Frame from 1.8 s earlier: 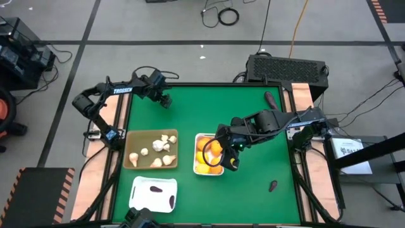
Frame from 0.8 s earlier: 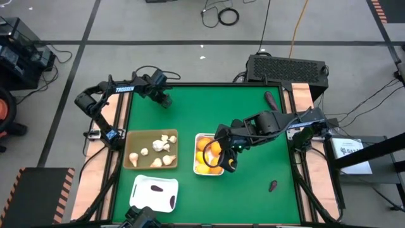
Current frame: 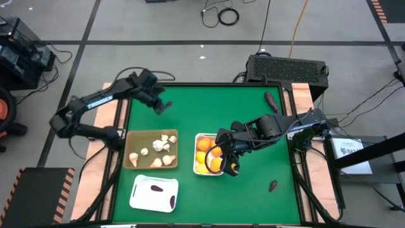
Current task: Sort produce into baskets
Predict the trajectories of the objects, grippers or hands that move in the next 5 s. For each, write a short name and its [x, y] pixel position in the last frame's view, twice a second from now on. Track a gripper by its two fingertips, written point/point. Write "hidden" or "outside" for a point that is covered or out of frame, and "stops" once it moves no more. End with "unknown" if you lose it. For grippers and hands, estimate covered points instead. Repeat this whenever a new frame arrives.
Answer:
small purple eggplant: [167, 104] [166, 130] [164, 156] [163, 173] [157, 193] [155, 198] [155, 198] [155, 200] stops
robot's left gripper: [165, 106]/[165, 107] [155, 142]/[155, 142] [159, 157]/[159, 157] [159, 174]/[159, 174] [157, 184]/[157, 185] [161, 178]/[161, 185] [164, 172]/[164, 177] [160, 178]/[160, 179] [156, 175]/[156, 180] [167, 169]/[167, 175] [170, 167]/[170, 173]
robot's right gripper: [221, 157]/[223, 150] [227, 158]/[229, 151] [251, 183]/[255, 176] [259, 191]/[262, 184] [267, 195]/[272, 190] [268, 195]/[274, 191] [264, 189]/[269, 186] [261, 186]/[266, 182] [260, 187]/[265, 183] [268, 187]/[275, 185] [268, 189]/[278, 187]

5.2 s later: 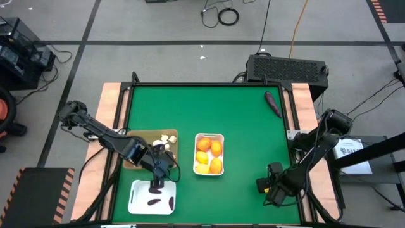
small purple eggplant: hidden hidden hidden [211, 177] [170, 184] [155, 192] [165, 192] [170, 191] stops
robot's left gripper: [169, 169]/[169, 175] [169, 169]/[169, 175] [175, 154]/[175, 160] [183, 138]/[183, 144] [172, 124]/[173, 130] [165, 123]/[167, 128] [161, 121]/[163, 126] [159, 113]/[160, 118] [156, 116]/[157, 122] [148, 116]/[149, 121] [146, 109]/[148, 114]
robot's right gripper: [268, 186]/[279, 184] [270, 187]/[274, 186] [256, 187]/[258, 186] [209, 174]/[210, 172] [166, 179]/[165, 176] [152, 197]/[149, 193] [153, 192]/[149, 186] [167, 164]/[167, 159] [213, 115]/[217, 111] [241, 94]/[250, 90] [261, 98]/[271, 95]

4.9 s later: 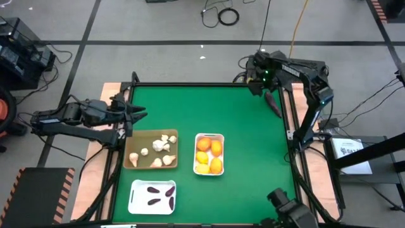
small purple eggplant: [154, 202] [154, 202] [154, 202] [154, 202] [154, 202] [154, 202] [154, 202] [154, 202] [150, 198] [144, 191] [144, 191]
long purple eggplant: [273, 104] [272, 104] [271, 110] [260, 110] [233, 110] [188, 121] [167, 166] [168, 187] [164, 196] [155, 198] [155, 198]
robot's left gripper: [146, 109]/[148, 114] [145, 106]/[148, 111] [145, 105]/[148, 110] [145, 105]/[148, 110] [146, 107]/[148, 112] [142, 113]/[144, 118] [141, 114]/[143, 119] [142, 113]/[145, 117] [142, 115]/[144, 118] [142, 115]/[144, 119] [157, 126]/[158, 130]
robot's right gripper: [259, 96]/[270, 93] [262, 96]/[271, 93] [258, 106]/[265, 102] [259, 113]/[263, 110] [227, 98]/[230, 95] [178, 111]/[180, 106] [158, 159]/[158, 153] [161, 184]/[159, 179] [161, 192]/[159, 182] [162, 187]/[160, 180] [165, 169]/[164, 164]

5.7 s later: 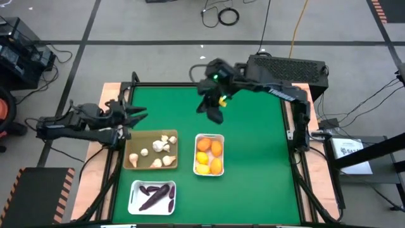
robot's left gripper: [148, 109]/[149, 115] [138, 101]/[139, 105] [133, 100]/[135, 104] [137, 106]/[139, 109] [147, 112]/[147, 115] [153, 120]/[153, 124] [154, 119]/[153, 122] [154, 118]/[154, 121] [152, 112]/[153, 116] stops
robot's right gripper: [196, 114]/[196, 113] [218, 89]/[218, 89] [236, 88]/[236, 88] [249, 100]/[249, 100] [254, 106]/[254, 106] [252, 106]/[252, 106] [259, 111]/[259, 111] [255, 122]/[255, 122] stops

